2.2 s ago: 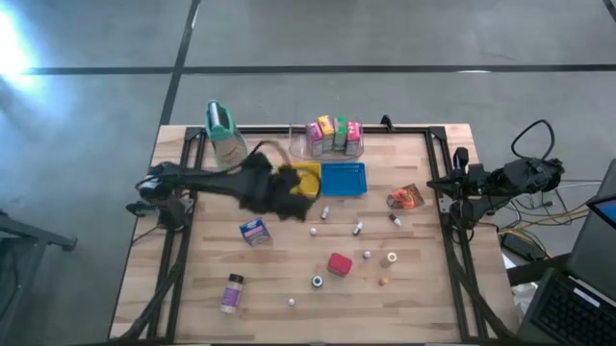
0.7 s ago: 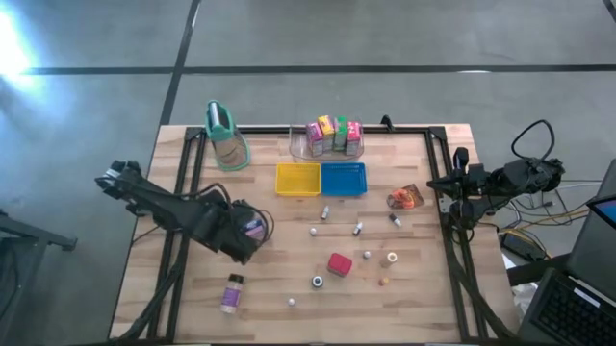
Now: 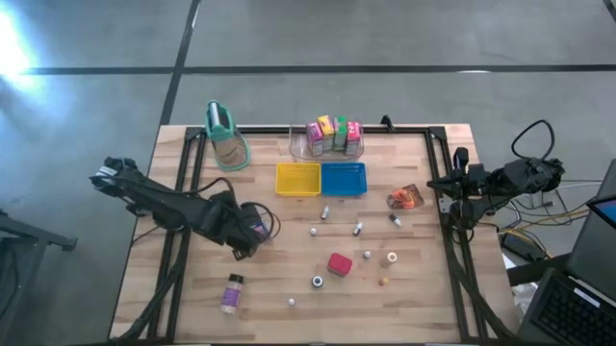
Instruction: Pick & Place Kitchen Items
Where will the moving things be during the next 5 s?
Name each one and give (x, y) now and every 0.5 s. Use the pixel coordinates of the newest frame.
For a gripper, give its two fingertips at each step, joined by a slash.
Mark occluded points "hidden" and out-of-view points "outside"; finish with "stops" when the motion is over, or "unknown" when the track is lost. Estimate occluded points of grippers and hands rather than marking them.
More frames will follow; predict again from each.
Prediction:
robot's left gripper: (241, 214)/(249, 234) (240, 214)/(248, 234) (243, 216)/(252, 235) (241, 215)/(250, 234) (244, 217)/(253, 236) (245, 216)/(253, 235) (243, 217)/(251, 235) (245, 217)/(250, 236) (245, 220)/(249, 237) (248, 223)/(250, 237) (252, 225)/(255, 235)

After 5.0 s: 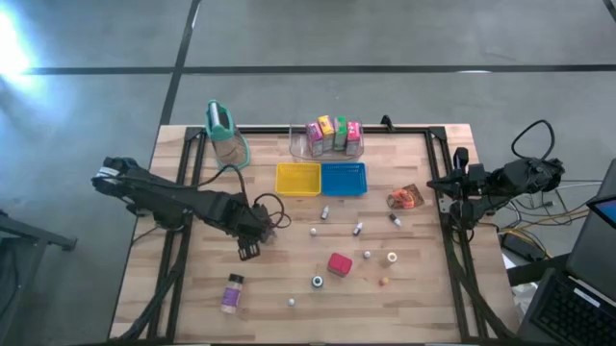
blue drink carton: (261, 231) (292, 179) (301, 144) (299, 132) (300, 133) (302, 134) (302, 135) (301, 137) (300, 137) hidden hidden
robot's left gripper: (252, 225)/(255, 235) (275, 176)/(283, 183) (291, 137)/(300, 140) (288, 133)/(297, 134) (283, 134)/(293, 134) (289, 137)/(299, 137) (292, 141)/(302, 141) (293, 135)/(309, 137) (303, 136)/(311, 149) (299, 160)/(299, 162) (299, 146)/(299, 146)

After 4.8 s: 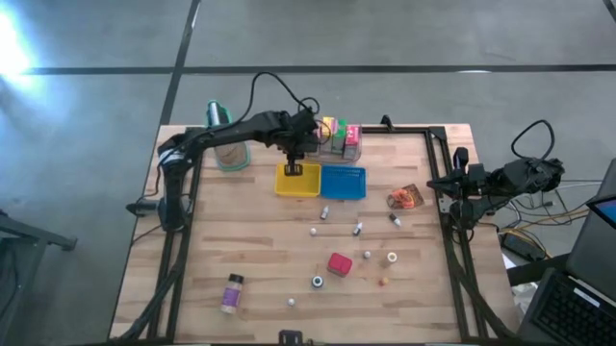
robot's left gripper: (301, 151)/(301, 151) (300, 141)/(300, 141) (302, 148)/(302, 148) (313, 148)/(313, 148) (314, 139)/(314, 139) (317, 142)/(317, 142) (310, 135)/(310, 135) (283, 131)/(283, 131) (275, 136)/(275, 137) (276, 142)/(276, 142) (276, 142)/(276, 143)
robot's right gripper: (425, 185)/(425, 185) (425, 185)/(425, 184) (425, 185)/(425, 185) (425, 185)/(425, 185) (425, 185)/(425, 185) (425, 185)/(425, 185) (425, 185)/(425, 185) (425, 184)/(425, 184) (419, 169)/(419, 169) (385, 163)/(385, 163) (359, 157)/(359, 157)

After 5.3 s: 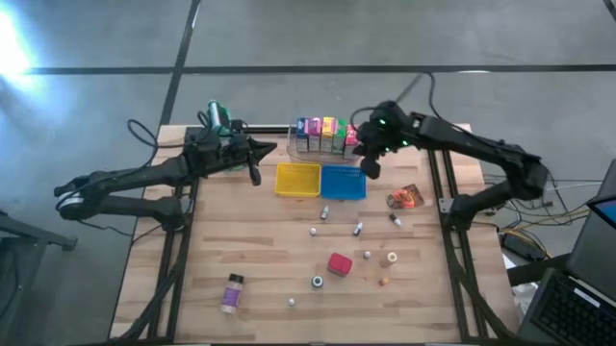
robot's right gripper: (352, 153)/(352, 153) (348, 160)/(348, 160) (348, 149)/(348, 149) (347, 142)/(347, 142) (349, 144)/(349, 144) (349, 148)/(349, 148) (350, 143)/(350, 143) (352, 141)/(352, 141) (368, 143)/(368, 143) (396, 164)/(396, 164) (402, 181)/(406, 178)

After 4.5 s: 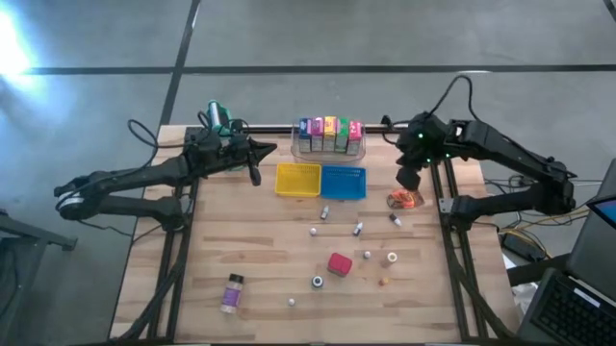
orange snack bag: (405, 197) (405, 197) (405, 197) (405, 197) (405, 197) (406, 196) (407, 196) (407, 196) (407, 195) (405, 190) (382, 184)
robot's right gripper: (396, 164)/(396, 164) (402, 181)/(406, 178) (395, 191)/(405, 185) (387, 198)/(396, 192) (388, 199)/(397, 195) (392, 201)/(398, 197) (395, 198)/(395, 198) (393, 200)/(397, 197) (396, 199)/(396, 199) (402, 193)/(402, 193) (382, 194)/(382, 194)

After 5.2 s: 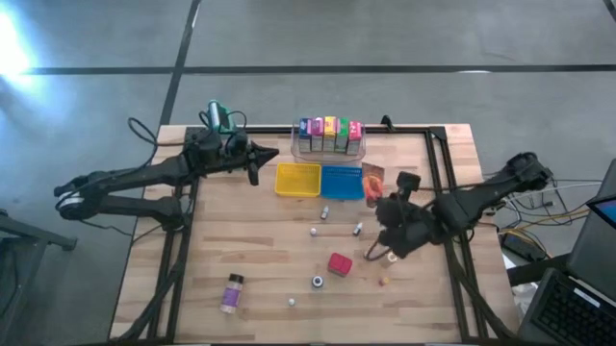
orange snack bag: (372, 185) (340, 189) (324, 183) (318, 182) (316, 190) (315, 199) (315, 198) (315, 197) (314, 194) (305, 183) (297, 175)
robot's left gripper: (278, 149)/(278, 149) (281, 165)/(281, 165) (281, 159)/(281, 165) (285, 170)/(282, 179) (289, 170)/(290, 176) (304, 184)/(305, 188) (304, 188)/(304, 192) (306, 190)/(306, 190) (306, 190)/(306, 190) (303, 183)/(303, 183) (291, 172)/(291, 172)
robot's right gripper: (376, 199)/(376, 199) (348, 208)/(348, 208) (330, 203)/(330, 203) (327, 194)/(327, 194) (328, 213)/(328, 213) (328, 217)/(328, 217) (327, 216)/(327, 216) (327, 214)/(327, 214) (327, 215)/(326, 212) (343, 233)/(343, 222) (381, 208)/(385, 199)

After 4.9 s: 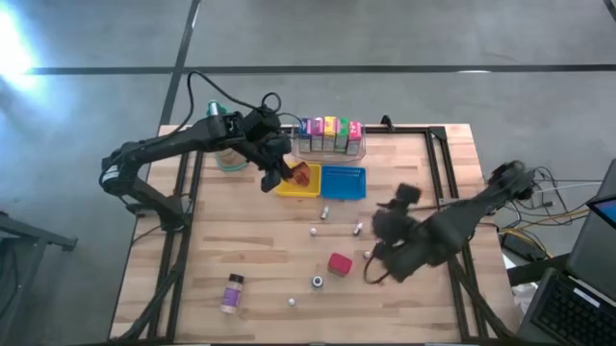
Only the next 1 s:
robot's left gripper: (292, 175)/(292, 175) (287, 162)/(287, 162) (283, 160)/(283, 160)
robot's right gripper: (373, 214)/(377, 204) (395, 200)/(398, 194) (402, 185)/(404, 181)

